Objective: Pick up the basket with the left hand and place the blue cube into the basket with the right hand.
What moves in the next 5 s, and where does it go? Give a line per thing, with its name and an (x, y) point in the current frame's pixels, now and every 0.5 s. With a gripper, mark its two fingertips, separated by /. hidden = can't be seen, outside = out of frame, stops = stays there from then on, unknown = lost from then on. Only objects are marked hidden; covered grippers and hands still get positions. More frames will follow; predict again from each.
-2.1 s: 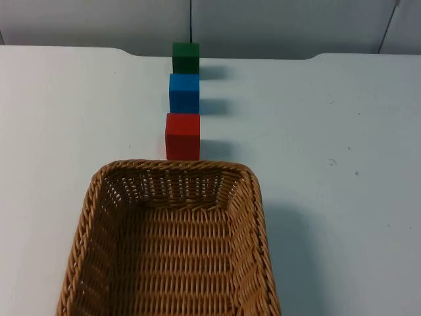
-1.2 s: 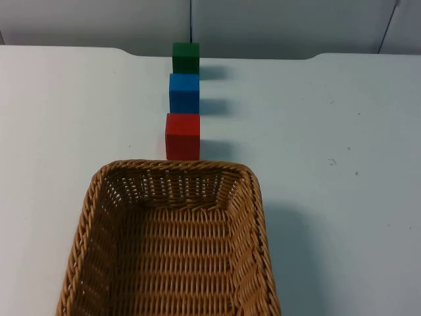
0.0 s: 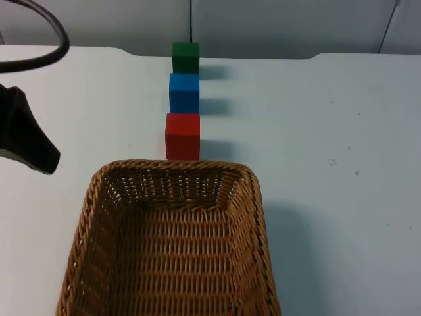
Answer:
brown wicker basket: (172, 253) (172, 253) (172, 253) (172, 253) (172, 253) (172, 253) (170, 247) (161, 227) (149, 207) (118, 200) (92, 196)
robot's left gripper: outside/(48, 169) (34, 222)/(87, 211) (59, 252)/(113, 243) (63, 245)/(116, 234) (64, 241)/(114, 231) (71, 240)/(119, 232) (82, 258)/(114, 250) (100, 255)/(107, 253) (87, 191)/(94, 188) (61, 144)/(69, 142) (9, 134)/(17, 132)

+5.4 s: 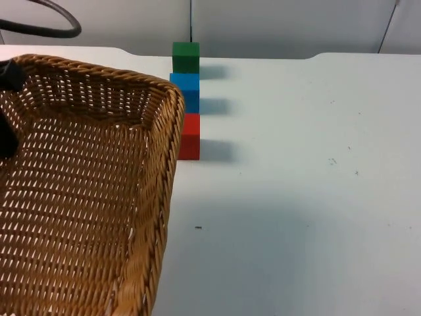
brown wicker basket: (68, 192) (69, 190) (82, 176) (81, 176) (75, 179) (74, 177) (75, 176) (76, 176) stops
robot's left gripper: (7, 153)/(15, 151) (8, 153)/(16, 151) (19, 146)/(27, 144) (19, 146)/(27, 143) (16, 147)/(24, 145) (15, 146)/(23, 144) (16, 145)/(23, 143) (16, 145)/(23, 143) (16, 146)/(23, 144) (19, 144)/(27, 142) (19, 145)/(27, 143)
robot's right gripper: outside outside outside outside (184, 16)/(237, 38) (173, 47)/(222, 61) (178, 74)/(225, 82) (172, 83)/(217, 91) (167, 89)/(210, 96) (171, 86)/(209, 92) (174, 85)/(205, 90)

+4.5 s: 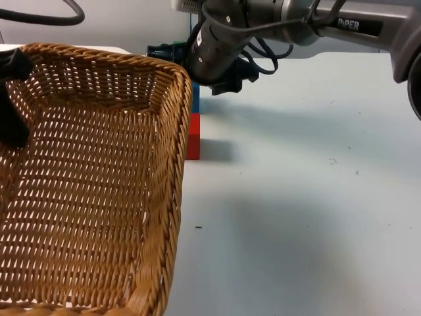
blue cube: (184, 94) (188, 93) (191, 93) (185, 84) (151, 42) (116, 0) (95, 12) (110, 80) (113, 136) (116, 152) (115, 153)
robot's left gripper: (19, 144)/(27, 142) (19, 145)/(27, 143) (19, 145)/(27, 143) (19, 145)/(27, 144) (19, 146)/(27, 144) (21, 151)/(29, 149) (23, 154)/(31, 153) (25, 144)/(32, 142) (26, 145)/(34, 143) (27, 150)/(34, 148) (27, 150)/(35, 148)
robot's right gripper: (171, 86)/(209, 92) (174, 85)/(205, 90) (177, 87)/(204, 91) (178, 70)/(206, 74) outside outside outside (94, 89)/(132, 73) (99, 153)/(134, 136) (86, 166)/(139, 140) outside

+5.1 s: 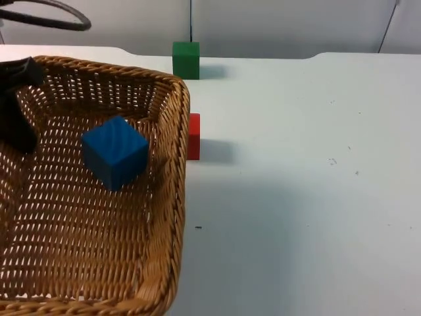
brown wicker basket: (83, 182) (62, 190) (34, 203) stops
blue cube: (114, 153) (101, 167) (70, 180) stops
robot's left gripper: (28, 150)/(35, 148) (17, 157)/(25, 156) outside outside outside outside outside outside stops

